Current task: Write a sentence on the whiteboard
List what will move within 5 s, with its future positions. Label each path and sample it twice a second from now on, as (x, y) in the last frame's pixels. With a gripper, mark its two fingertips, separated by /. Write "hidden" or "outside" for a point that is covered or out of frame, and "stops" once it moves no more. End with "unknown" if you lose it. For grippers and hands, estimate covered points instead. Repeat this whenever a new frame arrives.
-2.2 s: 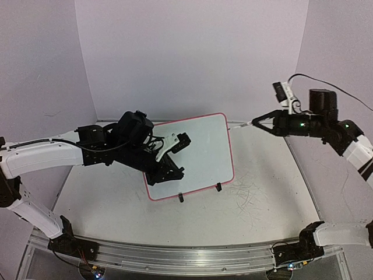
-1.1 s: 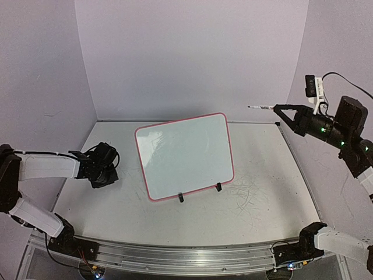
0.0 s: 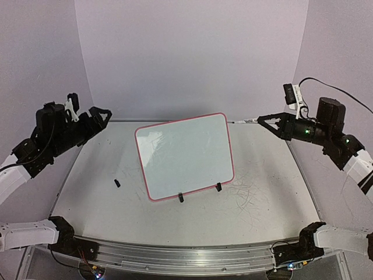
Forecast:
white marker pen: (247, 121) (209, 149) (210, 151) (210, 154) (211, 156) (213, 162) (212, 167) (210, 170) (210, 171) (230, 152) (251, 132)
left gripper: (110, 112)/(111, 114) (192, 158)/(192, 163) (194, 160)/(194, 165) (196, 161)/(196, 166) (199, 163)/(198, 168) (199, 168)/(198, 173) (200, 173)/(198, 177) (198, 175)/(196, 180) (198, 176)/(196, 181) (174, 163)/(173, 168) (150, 151)/(150, 155)
right gripper: (258, 118)/(258, 122) (221, 142)/(221, 146) (218, 145)/(219, 150) (215, 148)/(217, 154) (212, 152)/(214, 157) (207, 161)/(210, 167) (202, 165)/(205, 170) (200, 168)/(203, 173) (201, 169)/(204, 174) (225, 150)/(226, 155) (249, 131)/(249, 135)

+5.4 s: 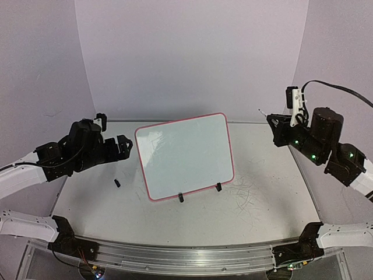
white marker pen: (268, 117) (267, 114) (258, 114) (223, 119) (185, 136) (161, 140) (154, 142) (152, 143) stops
left gripper: (131, 142)/(132, 145) (125, 147)/(126, 149) (134, 151)/(135, 154) (139, 153)/(139, 156) (141, 155)/(141, 157) stops
right gripper: (269, 116)/(267, 119) (268, 113)/(267, 116) (259, 113)/(257, 117) (224, 118)/(222, 121) (186, 134)/(184, 137) (161, 138)/(160, 142) (153, 139)/(152, 143) (151, 140)/(149, 144) stops

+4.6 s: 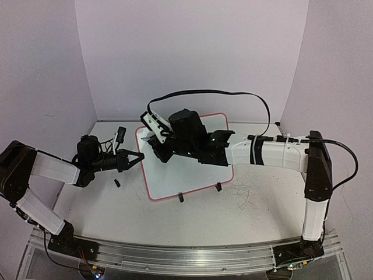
white marker pen: (150, 141) (150, 141) (149, 141) (150, 144) (151, 151) (151, 151) (152, 149) (154, 137) (156, 140) (158, 144) (159, 148)
right gripper: (149, 138)/(148, 142) (149, 138)/(148, 142) (149, 139)/(147, 143) (149, 142)/(148, 146) (150, 149)/(149, 152) (150, 149)/(149, 153) (151, 148)/(150, 151) (153, 136)/(152, 139) (155, 139)/(154, 142) (157, 143)/(156, 146) (158, 146)/(157, 150)

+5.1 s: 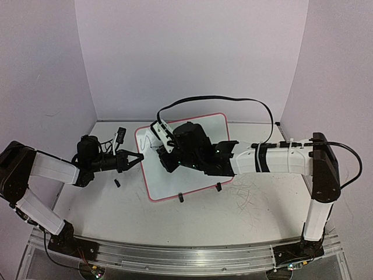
white marker pen: (160, 149) (160, 149) (162, 137) (165, 138) (168, 139) (167, 140) (165, 141) (165, 145) (165, 147) (167, 145) (168, 142)
right gripper: (158, 147)/(157, 150) (158, 147)/(157, 150) (161, 136)/(159, 139) (164, 137)/(162, 140) (167, 138)/(165, 141) (166, 139)/(164, 142) (164, 140)/(163, 143) (164, 144)/(162, 147) (164, 146)/(162, 150) (165, 144)/(164, 148) (166, 141)/(165, 145)

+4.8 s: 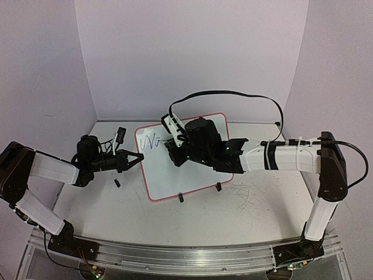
white marker pen: (167, 142) (168, 142) (169, 142) (172, 140) (174, 138) (173, 137) (172, 137) (172, 139) (172, 143) stops
right gripper: (166, 141)/(164, 145) (167, 141)/(165, 145) (168, 141)/(166, 144) (171, 139)/(169, 142) (173, 136)/(171, 140) (172, 136)/(170, 139) (171, 136)/(169, 139) (171, 138)/(170, 141) (171, 142)/(170, 145) stops

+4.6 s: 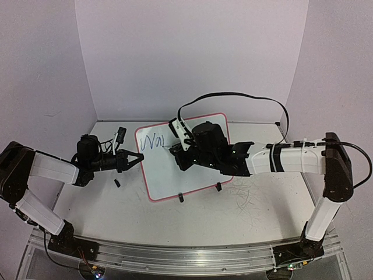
white marker pen: (173, 148) (173, 143) (174, 138) (177, 137) (183, 134) (177, 145) (178, 141) (176, 140) (176, 137) (176, 138) (176, 141)
right gripper: (171, 146)/(170, 150) (172, 142)/(170, 145) (173, 137)/(171, 141) (177, 135)/(175, 138) (184, 132)/(181, 135) (176, 143)/(175, 146) (178, 139)/(176, 143) (177, 139)/(175, 142) (176, 136)/(174, 140) (176, 138)/(174, 141) (176, 141)/(174, 144)

